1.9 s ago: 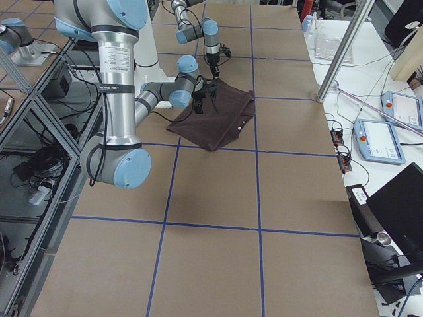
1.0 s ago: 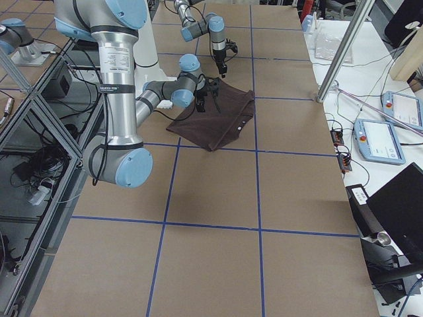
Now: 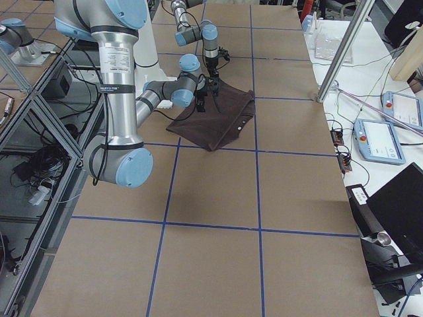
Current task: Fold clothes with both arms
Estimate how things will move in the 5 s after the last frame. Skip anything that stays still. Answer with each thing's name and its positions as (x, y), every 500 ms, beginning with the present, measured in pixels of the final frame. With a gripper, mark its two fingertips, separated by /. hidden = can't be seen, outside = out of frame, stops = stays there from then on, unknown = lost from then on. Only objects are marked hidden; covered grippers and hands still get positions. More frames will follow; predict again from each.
dark brown shirt: (214, 114) (217, 111) (221, 107) (235, 99) (246, 96) (249, 95) stops
robot's left gripper: (211, 78)/(215, 85) (214, 82)/(214, 82) (226, 76)/(226, 76) (255, 71)/(255, 71) (279, 73)/(279, 73) (283, 71)/(285, 75) (279, 65)/(282, 71) (266, 55)/(269, 61) (262, 50)/(264, 56) stops
robot's right gripper: (206, 96)/(204, 111) (206, 96)/(204, 111) (206, 97)/(204, 111) (207, 97)/(205, 112) (208, 98)/(205, 112) (208, 98)/(206, 113) (211, 101)/(208, 115) (213, 96)/(211, 108) (215, 96)/(213, 106) (214, 99)/(212, 109) (212, 102)/(211, 111)

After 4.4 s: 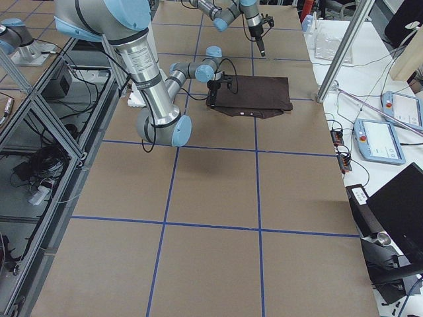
robot's right gripper: (214, 99)/(213, 108) (212, 102)/(211, 111) (212, 104)/(211, 113) (214, 105)/(213, 113) (215, 109)/(214, 117) (215, 112)/(214, 120) (221, 102)/(221, 112) (230, 101)/(231, 111) (228, 106)/(229, 115) (228, 108)/(228, 118) (230, 114)/(230, 123)

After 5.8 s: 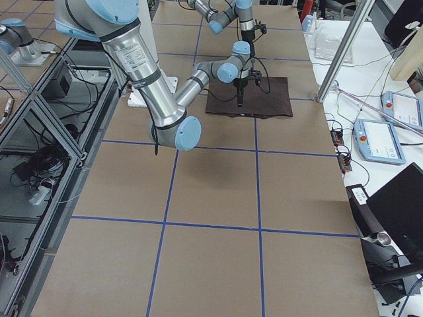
robot's left gripper: (251, 57)/(253, 62) (222, 65)/(226, 69) (209, 71)/(215, 76) (211, 73)/(216, 79) (212, 74)/(217, 79) (214, 76)/(215, 77) (213, 75)/(215, 77) (211, 71)/(216, 78) (211, 73)/(216, 78) (212, 75)/(214, 77) (213, 76)/(213, 76)
robot's right gripper: (239, 96)/(239, 107) (235, 86)/(235, 99) (233, 83)/(233, 96) (233, 83)/(233, 96) (233, 84)/(233, 96) (233, 84)/(233, 97) (233, 85)/(233, 98) stops

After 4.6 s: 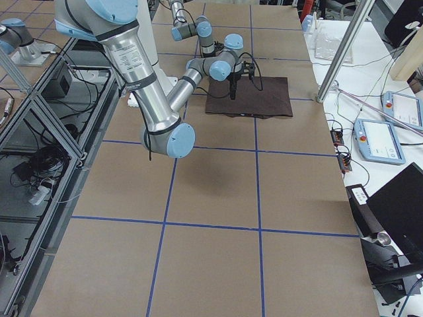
robot's left gripper: (213, 76)/(214, 77) (213, 76)/(213, 76) (212, 72)/(212, 72) stops
robot's right gripper: (233, 86)/(233, 99) (233, 88)/(232, 101) (227, 91)/(224, 103) (219, 94)/(212, 105) (219, 98)/(211, 107) (217, 101)/(208, 109) (216, 103)/(207, 111) (215, 104)/(207, 111) (213, 105)/(208, 109) (212, 105)/(211, 105) (210, 101)/(210, 102)

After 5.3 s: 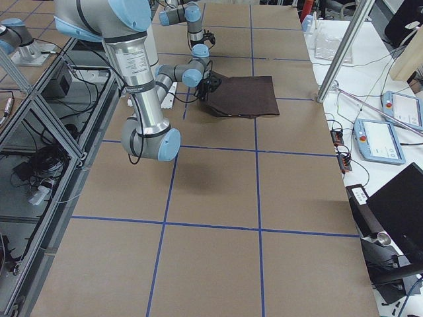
dark brown shirt: (239, 95) (240, 95) (240, 95) (243, 95) (248, 96) stops
robot's left gripper: (202, 68)/(202, 68) (192, 65)/(192, 65) (208, 63)/(208, 63) (237, 61)/(237, 61) (262, 66)/(262, 67) (272, 56)/(276, 61) (267, 45)/(269, 51) (257, 21)/(255, 28) outside/(245, 4) outside outside
robot's right gripper: (203, 100)/(203, 101) (195, 96)/(194, 96) (216, 94)/(215, 94) (240, 94)/(239, 95) (264, 98)/(262, 100) (279, 99)/(273, 109) (287, 113)/(282, 126) (280, 157)/(281, 174) (256, 198)/(258, 220) (248, 199)/(247, 223) (245, 189)/(244, 213)

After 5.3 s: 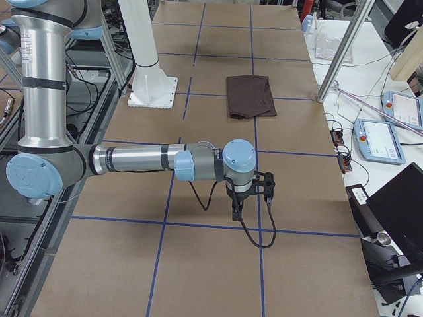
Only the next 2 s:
robot's right gripper: (239, 192)/(238, 216) (228, 201)/(225, 225) (233, 198)/(230, 222) (231, 202)/(230, 225) (231, 202)/(229, 226)

